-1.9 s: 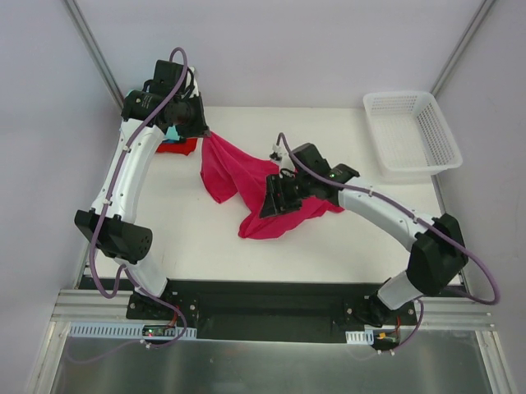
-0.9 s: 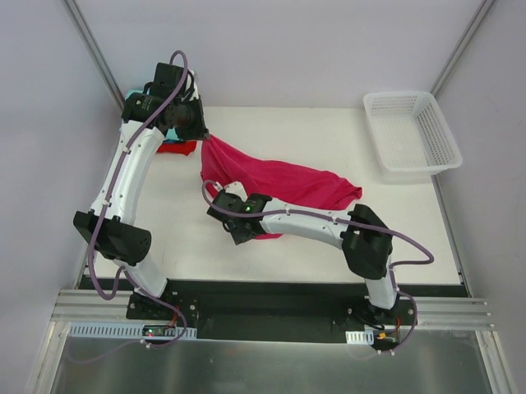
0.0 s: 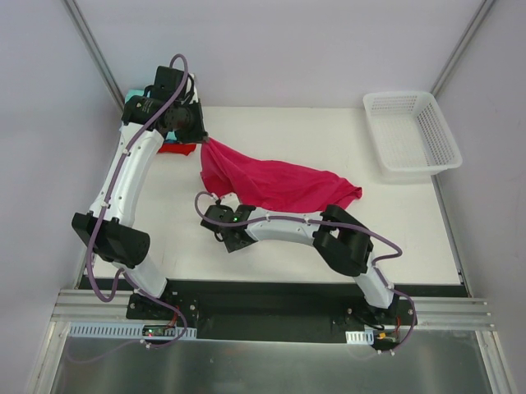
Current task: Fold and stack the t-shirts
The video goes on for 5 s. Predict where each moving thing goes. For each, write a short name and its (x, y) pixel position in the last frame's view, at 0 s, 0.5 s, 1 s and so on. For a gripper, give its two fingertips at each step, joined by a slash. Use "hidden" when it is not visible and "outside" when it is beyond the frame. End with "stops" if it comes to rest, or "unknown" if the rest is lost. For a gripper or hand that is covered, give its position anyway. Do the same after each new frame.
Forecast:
magenta t-shirt: (270, 189) (270, 189) (270, 189) (270, 189) (271, 190) (273, 187) (279, 179) (289, 169) (299, 158) (291, 151) (290, 150)
robot's left gripper: (207, 140)/(208, 140) (207, 139)/(207, 139) (206, 141)/(207, 140) (206, 144)/(207, 144) (206, 147)/(207, 146) (207, 151)/(207, 150) (205, 151)/(205, 151) (204, 151)/(205, 151) (203, 143)/(204, 143) (197, 118)/(197, 118) (171, 123)/(172, 123)
robot's right gripper: (237, 244)/(249, 239) (236, 240)/(248, 236) (238, 238)/(247, 234) (240, 234)/(246, 232) (245, 230)/(245, 230) (251, 207)/(251, 207) (351, 144)/(351, 144) (395, 136)/(395, 136) (406, 100)/(406, 100) (349, 77)/(349, 77) (380, 71)/(380, 71)

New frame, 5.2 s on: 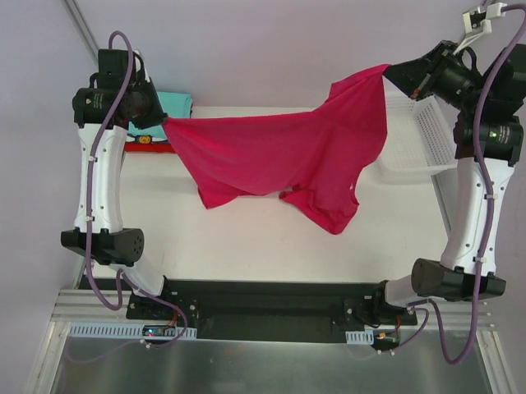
magenta t-shirt: (292, 150) (280, 137) (281, 103) (283, 121) (285, 109) (287, 89) (303, 73) (306, 131) (289, 160) (294, 132) (307, 91)
robot's left gripper: (165, 120)/(165, 120) (158, 98)/(159, 98) (145, 54)/(146, 54) (97, 47)/(98, 46) (113, 51)/(114, 51) (141, 28)/(141, 27) (149, 37)/(149, 36) (133, 66)/(134, 66) (137, 56)/(138, 56) (185, 54)/(185, 54) (183, 49)/(183, 48)
robot's right gripper: (384, 69)/(384, 69) (386, 41)/(386, 41) outside outside outside outside outside (452, 18)/(452, 18) (449, 16)/(449, 16) (409, 17)/(409, 17) (391, 29)/(391, 29)

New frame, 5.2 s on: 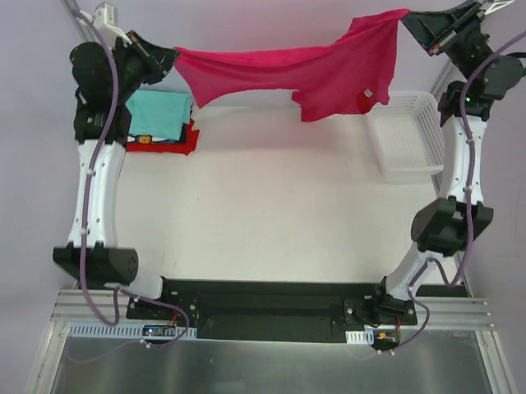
magenta t-shirt: (312, 71) (306, 135) (301, 208) (300, 219) (300, 219) (300, 219) (300, 219) (300, 219) (299, 219) (296, 223) (289, 236)
robot's left gripper: (175, 50)/(175, 50) (173, 176)/(190, 169) (163, 162)/(182, 155) (203, 193)/(218, 177) (223, 206)/(242, 192) (210, 239)/(229, 227) (217, 214)/(233, 203) (207, 209)/(228, 204) (208, 216)/(229, 212) (212, 242)/(233, 239) (212, 273)/(232, 271)
robot's right gripper: (402, 13)/(402, 13) (371, 156)/(362, 144) (365, 164)/(367, 146) (349, 168)/(357, 177) (335, 184)/(351, 195) (332, 242)/(355, 249) (323, 205)/(347, 214) (338, 191)/(366, 193) (334, 219)/(361, 220) (326, 240)/(353, 240) (314, 276)/(341, 272)

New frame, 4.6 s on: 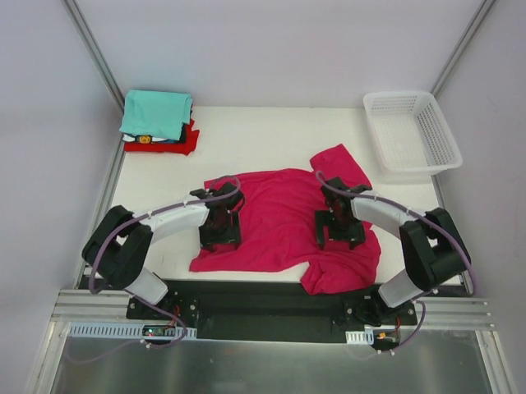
magenta t-shirt: (295, 224) (288, 239) stops
robot's left gripper: (214, 250)/(235, 247) (210, 271)/(231, 269) (229, 206)/(252, 202) (226, 192)/(247, 188) (225, 188)/(247, 185) stops
robot's right gripper: (323, 248)/(350, 247) (315, 276)/(342, 272) (322, 201)/(351, 204) (336, 176)/(360, 182) (333, 153)/(356, 157) (341, 154)/(363, 160) (337, 159)/(356, 165) (342, 168)/(362, 174) (331, 167)/(353, 167) (345, 168)/(367, 166) (346, 169)/(367, 168)

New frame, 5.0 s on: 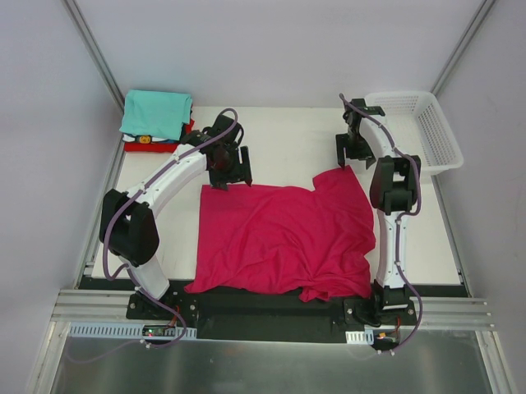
robot's left gripper: (229, 189)/(250, 185) (229, 189)/(250, 185) (229, 189)/(250, 185) (229, 189)/(250, 185) (230, 189)/(251, 185) (224, 188)/(244, 182) (203, 192)/(222, 183) (202, 189)/(220, 181) (193, 187)/(211, 179) (197, 186)/(214, 178) (201, 189)/(214, 182)
robot's right gripper: (346, 169)/(367, 168) (343, 162)/(363, 161) (343, 163)/(361, 162) (345, 168)/(362, 168) (349, 169)/(356, 169) (352, 170)/(353, 170) (350, 162)/(351, 162) stops

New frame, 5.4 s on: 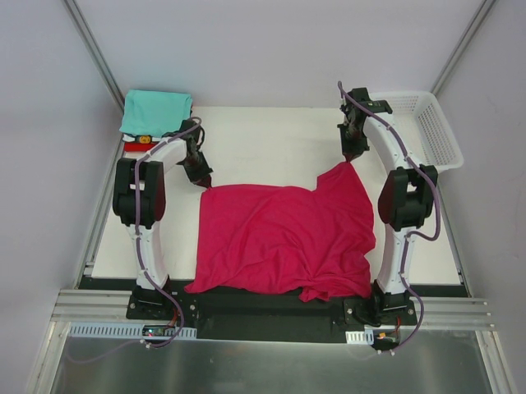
magenta t-shirt: (288, 237) (288, 229) (288, 217) (288, 206) (287, 207) (280, 176) (286, 209) (293, 242) (294, 214) (294, 172) (294, 147)
robot's left gripper: (210, 187)/(211, 186) (211, 184)/(211, 184) (199, 144)/(200, 144) (194, 140)/(194, 140) (191, 142)/(192, 141) (176, 100)/(177, 100) (149, 123)/(150, 122) (108, 172)/(109, 172) (82, 86)/(83, 86) (94, 49)/(94, 49) (103, 96)/(103, 96)
robot's right gripper: (349, 160)/(349, 160) (348, 166)/(348, 166) (354, 135)/(354, 135) (364, 108)/(364, 108) (364, 108)/(364, 108) (378, 86)/(378, 86) (403, 123)/(403, 123) (461, 204)/(461, 204) (498, 108)/(498, 108) (471, 66)/(471, 66) (471, 115)/(471, 115)

